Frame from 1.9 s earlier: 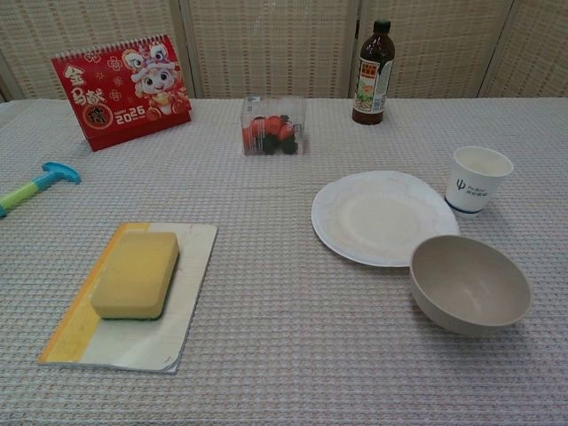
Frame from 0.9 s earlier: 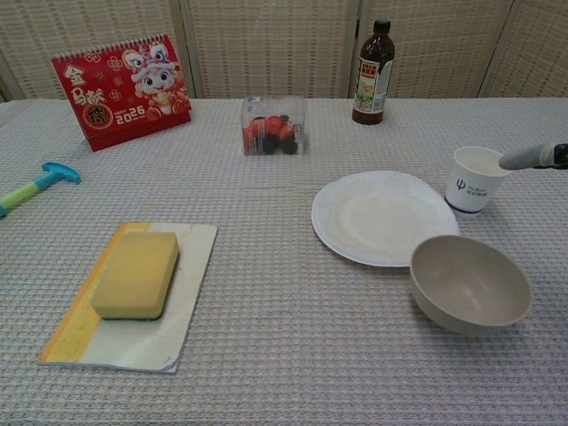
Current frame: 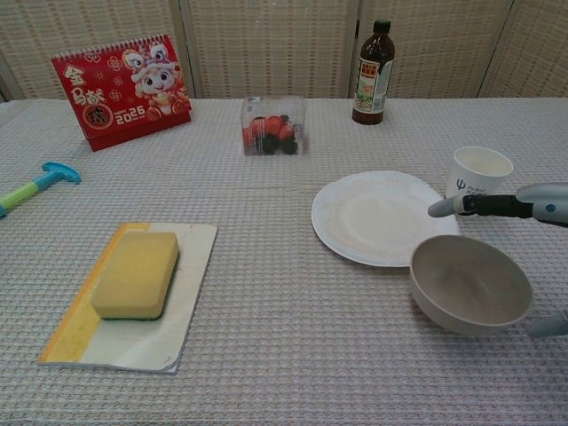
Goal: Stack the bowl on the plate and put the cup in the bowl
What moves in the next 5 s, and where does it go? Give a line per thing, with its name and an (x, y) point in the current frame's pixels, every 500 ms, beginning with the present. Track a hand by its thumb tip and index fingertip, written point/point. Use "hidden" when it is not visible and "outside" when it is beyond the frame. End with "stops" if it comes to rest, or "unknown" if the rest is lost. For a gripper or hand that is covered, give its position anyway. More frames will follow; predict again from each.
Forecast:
beige bowl: (470, 285) (470, 285) (470, 285) (468, 282) (458, 255) (440, 208) (413, 194) (401, 198) (398, 202) stops
right robot hand: (527, 329)/(430, 211) (512, 335)/(420, 218) (503, 336)/(414, 225) (490, 323)/(413, 216) (472, 290)/(405, 183) (448, 240)/(396, 140) (417, 217)/(379, 130) (401, 217)/(373, 139) (409, 219)/(375, 138) (443, 178)/(404, 89) (507, 160)/(458, 76)

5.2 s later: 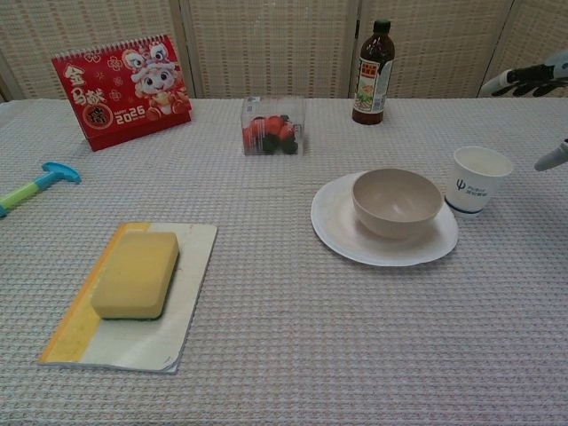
white paper cup: (477, 180) (477, 180) (477, 180) (477, 180) (476, 167) (468, 128) (434, 156) (412, 181) (400, 187) (395, 192) (398, 193)
right robot hand: (536, 167)/(481, 90) (526, 192)/(475, 123) (506, 198)/(463, 142) (488, 190)/(458, 145) (479, 174)/(463, 132) (473, 136)/(457, 89) (439, 163)/(421, 115) (415, 190)/(398, 146) (406, 196)/(384, 148) (422, 187)/(384, 121) (440, 164)/(398, 83)

